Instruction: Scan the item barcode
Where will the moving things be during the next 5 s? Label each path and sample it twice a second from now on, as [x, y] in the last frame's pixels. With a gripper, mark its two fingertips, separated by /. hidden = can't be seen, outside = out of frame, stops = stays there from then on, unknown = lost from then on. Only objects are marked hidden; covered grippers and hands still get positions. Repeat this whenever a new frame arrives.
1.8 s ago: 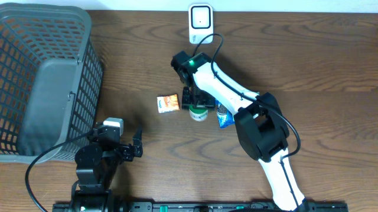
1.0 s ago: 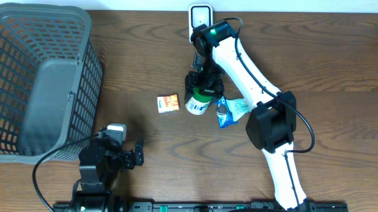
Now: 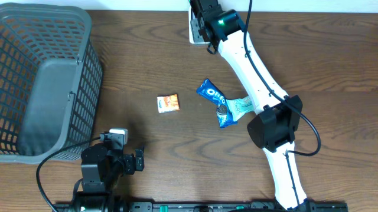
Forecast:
small jar with green lid: hidden hidden hidden [215, 5] hidden hidden [369, 90] [359, 89] [357, 94] [362, 97] [362, 97]
robot's right gripper: [200, 25]/[218, 21] [200, 8]/[217, 4] [201, 10]/[217, 5] [212, 12]/[226, 6] [270, 34]/[287, 28] [349, 65]/[366, 74] [375, 82]/outside [360, 77]/[371, 92] [362, 79]/[370, 97] [354, 78]/[365, 103] [289, 51]/[313, 70]

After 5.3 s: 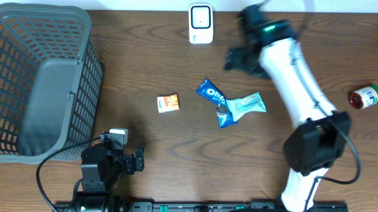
blue Oreo packet: [218, 103] [218, 103] [219, 101] [220, 101] [214, 108] [204, 107] [209, 103] [206, 95] [202, 60] [203, 29] [201, 17]
robot's right gripper: [226, 71]/[256, 76] [206, 101]/[226, 95] [212, 97]/[225, 89] [223, 98]/[223, 97] [206, 110]/[206, 110] [198, 104]/[198, 104] [204, 99]/[204, 99] [202, 94]/[202, 94] [189, 52]/[189, 52] [199, 12]/[199, 12] [196, 2]/[196, 2]

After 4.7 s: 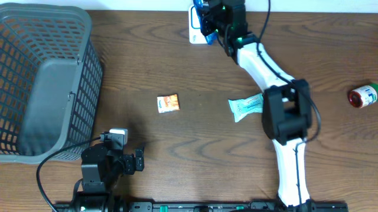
blue Oreo packet: [205, 19] [199, 15] [200, 15] [226, 23] [319, 53] [344, 78] [345, 83] hidden [346, 83] stops
robot's right gripper: [199, 8]/[199, 8] outside outside [237, 17]/[237, 17] [341, 46]/[341, 46] [350, 75]/[365, 85] [322, 29]/[351, 44] [295, 67]/[333, 81] [261, 107]/[288, 93] [255, 111]/[271, 96] [253, 104]/[266, 89]

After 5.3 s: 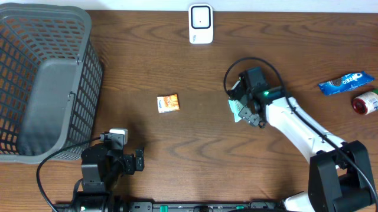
light teal packet: [248, 107] [247, 107] [246, 108] [244, 108] [236, 108] [204, 114] [200, 116] [200, 119] [207, 102] [216, 39] [223, 14]
robot's right gripper: [250, 116]/[263, 100] [248, 113]/[257, 99] [241, 118]/[256, 100] [243, 116]/[252, 106] [244, 117]/[244, 117] [205, 115]/[205, 115] [201, 119]/[201, 119] [202, 123]/[202, 123] [207, 101]/[207, 101] [223, 45]/[223, 45] [222, 17]/[222, 17]

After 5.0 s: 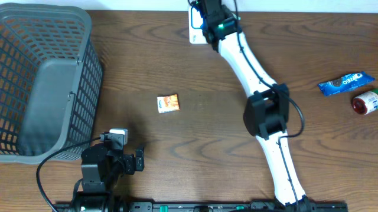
small jar with green lid: [367, 102] [366, 102] [367, 102] [366, 101] [368, 102] [374, 104] [375, 106] stops
blue Oreo packet: [346, 83] [346, 83] [346, 83] [346, 83] [349, 83] [362, 84] [364, 85] stops
light teal packet: [223, 14] [221, 12] [222, 17] [247, 41] [303, 60] hidden [344, 102] stops
small orange and white packet: [168, 104] [168, 104] [168, 104] [168, 104] [168, 104] [168, 104] [168, 104] [168, 104] [168, 104] [169, 105] [182, 108]
robot's right gripper: [222, 17]/[222, 17] [218, 9]/[218, 9] [219, 16]/[219, 16] [243, 45]/[243, 45] [314, 78]/[315, 78] [340, 99]/[343, 99] [318, 78]/[347, 85] [215, 57]/[243, 61] [152, 106]/[177, 98] [160, 106]/[181, 100] [177, 113]/[191, 109]

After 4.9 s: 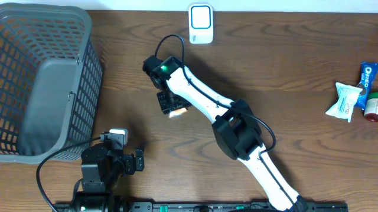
small orange and white packet: [177, 109] [203, 104] [198, 107] [198, 108] [191, 55] [190, 24] [189, 5] hidden hidden hidden [320, 71]
robot's right gripper: [172, 112]/[185, 108] [193, 108]/[210, 106] [190, 110]/[204, 109] [193, 110]/[204, 109] [186, 44]/[198, 42] [187, 3]/[198, 1] [195, 9]/[206, 7] [202, 11]/[214, 9] [202, 12]/[213, 10] [227, 29]/[238, 27] [305, 63]/[317, 65]

